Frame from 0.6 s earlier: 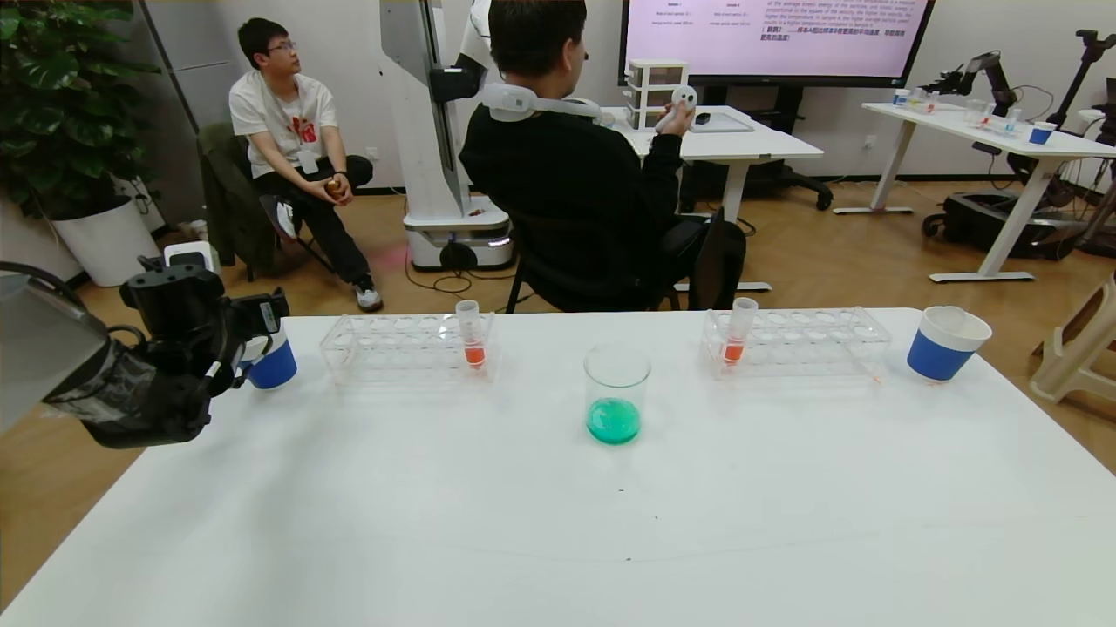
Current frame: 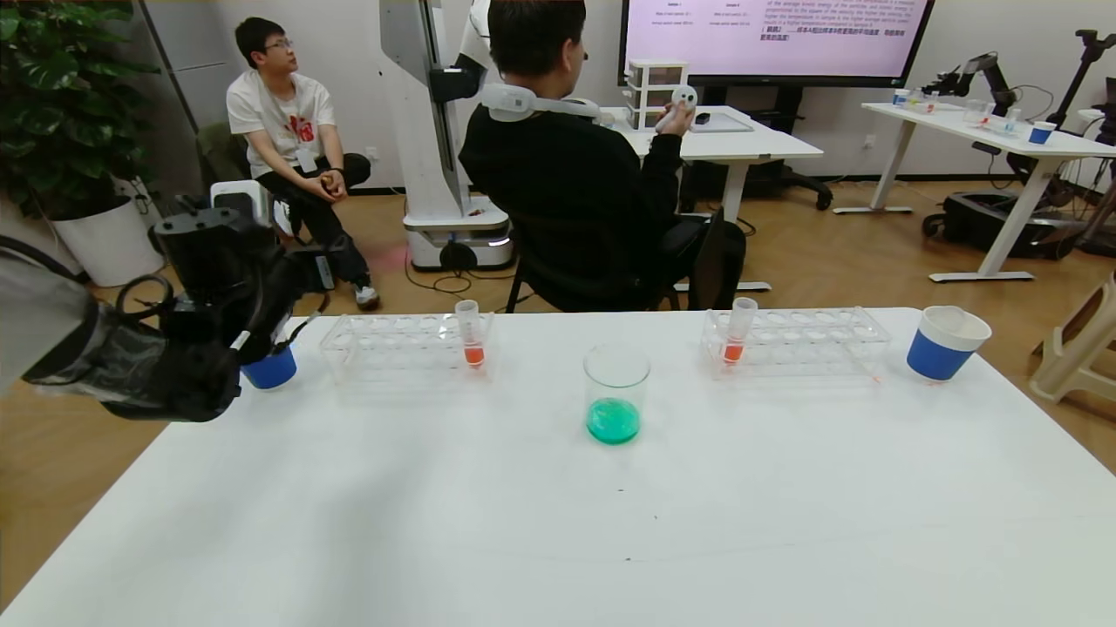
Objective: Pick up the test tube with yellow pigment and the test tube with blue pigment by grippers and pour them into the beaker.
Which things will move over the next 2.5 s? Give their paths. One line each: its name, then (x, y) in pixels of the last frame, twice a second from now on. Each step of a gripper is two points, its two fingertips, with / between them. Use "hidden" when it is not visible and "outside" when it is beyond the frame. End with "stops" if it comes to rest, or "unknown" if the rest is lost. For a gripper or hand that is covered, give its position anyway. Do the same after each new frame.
left gripper: (276, 249)/(342, 244) (240, 202)/(301, 198) (53, 202)/(117, 189) outside outside outside

